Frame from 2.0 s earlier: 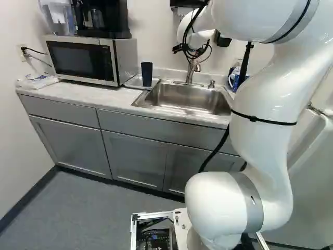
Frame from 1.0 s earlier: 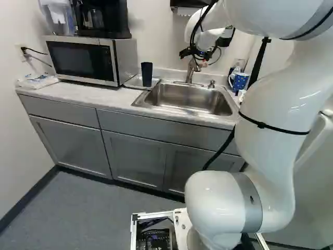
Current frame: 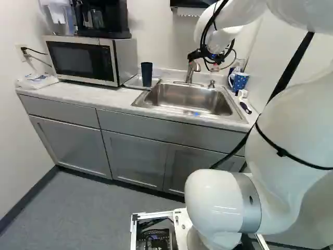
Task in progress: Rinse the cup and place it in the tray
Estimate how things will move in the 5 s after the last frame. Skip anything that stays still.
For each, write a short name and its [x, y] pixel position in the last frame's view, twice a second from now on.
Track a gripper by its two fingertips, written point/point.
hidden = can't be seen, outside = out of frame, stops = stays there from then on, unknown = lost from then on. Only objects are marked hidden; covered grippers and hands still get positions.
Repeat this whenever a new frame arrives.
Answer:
black gripper with orange fingertips: [190, 64]/[214, 67] [190, 73]/[215, 75] [190, 77]/[215, 80] [191, 81]/[216, 83] stops

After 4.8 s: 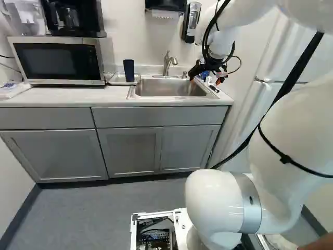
black gripper with orange fingertips: [191, 83]/[216, 85] [191, 83]/[216, 85] [191, 83]/[216, 85] [191, 84]/[216, 85] [191, 85]/[215, 86] [190, 85]/[215, 87] [188, 88]/[213, 89] [184, 91]/[209, 94] [180, 96]/[204, 99] [175, 102]/[200, 105] [172, 107]/[197, 110]

